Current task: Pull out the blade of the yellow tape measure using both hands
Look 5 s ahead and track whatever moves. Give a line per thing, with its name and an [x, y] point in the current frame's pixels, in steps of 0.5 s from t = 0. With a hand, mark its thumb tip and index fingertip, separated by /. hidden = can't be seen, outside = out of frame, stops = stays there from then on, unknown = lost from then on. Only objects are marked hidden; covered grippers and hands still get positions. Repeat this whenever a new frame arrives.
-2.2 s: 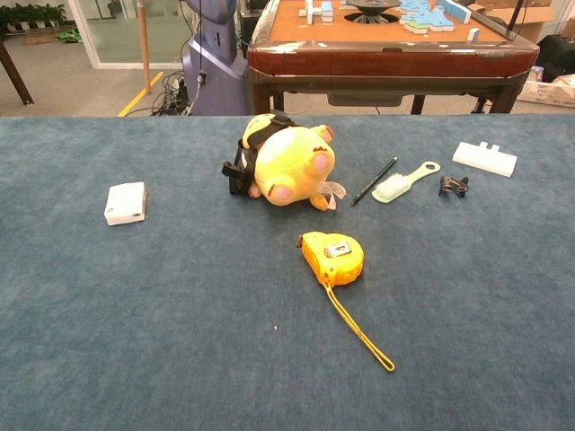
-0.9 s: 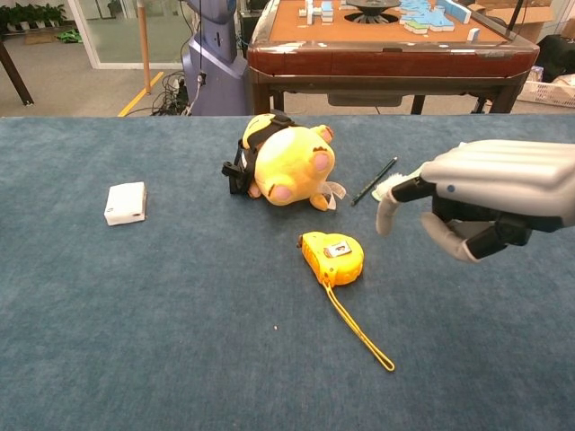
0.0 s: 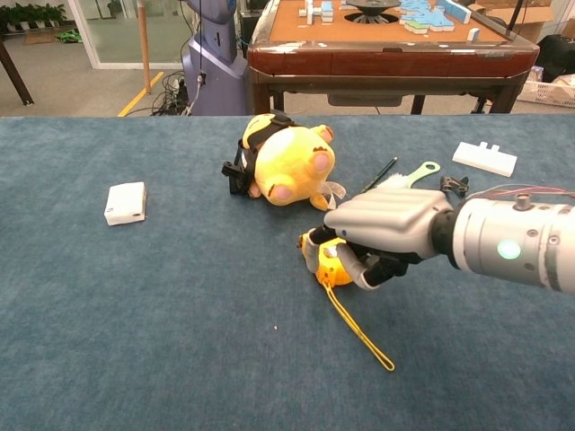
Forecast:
yellow tape measure: [332, 259] [349, 247] [364, 241] [365, 241] [365, 241] [365, 242] [366, 244] [365, 244] [356, 235] [295, 175] [231, 160]
right robot hand: [341, 247]/[314, 270] [378, 244]/[353, 266] [420, 254]/[393, 239] [421, 265]/[381, 210] [396, 262]/[351, 197] [391, 278]/[344, 213] [388, 274]/[346, 210] [369, 264]/[339, 212] [361, 256]/[341, 216] [301, 195]/[287, 153] [233, 182]/[226, 136]

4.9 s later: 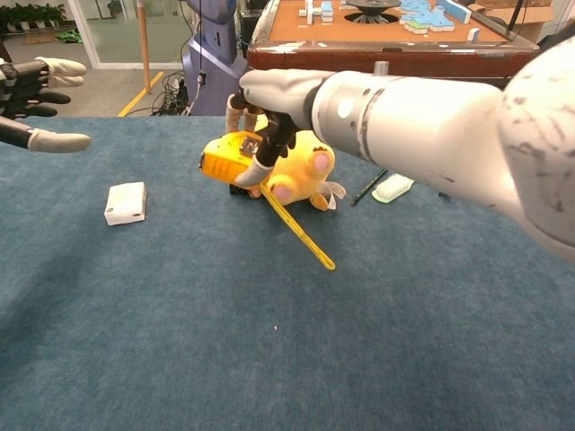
yellow tape measure: [235, 160] [206, 163] [196, 168] [191, 167] [190, 170] [194, 173] [195, 175] [197, 178] [200, 175] stops
right robot hand: [237, 181]/[230, 136] [203, 184]/[203, 138] [190, 188]/[196, 143] [183, 187]/[191, 143] [182, 190]/[190, 146] [186, 193]/[194, 149] [186, 195]/[196, 153] [189, 198]/[197, 154] [192, 195]/[200, 152] stops
left robot hand: [90, 142]/[85, 69] [146, 158]/[137, 92] [163, 162]/[150, 96] [169, 166]/[155, 101] [168, 168]/[152, 105] [168, 170]/[150, 110] [160, 173]/[143, 110] [150, 164]/[130, 106] [133, 159]/[115, 108] [118, 158]/[117, 132] [108, 153]/[113, 145]

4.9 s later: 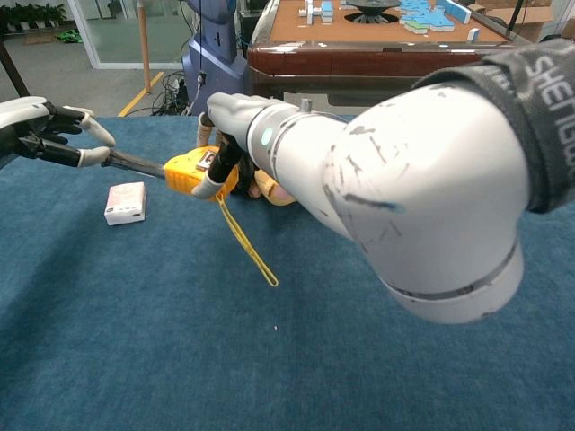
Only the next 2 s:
yellow tape measure: [201, 172] [204, 172] [208, 170] [235, 176] [301, 189]
right robot hand: [193, 192]/[202, 149] [195, 191]/[204, 148] [201, 189]/[208, 147] [231, 194]/[233, 152] [302, 209]/[294, 164]
left robot hand: [109, 154]/[113, 145] [103, 151]/[110, 148] [97, 146]/[104, 146] [52, 138]/[60, 135] [8, 131]/[13, 126]

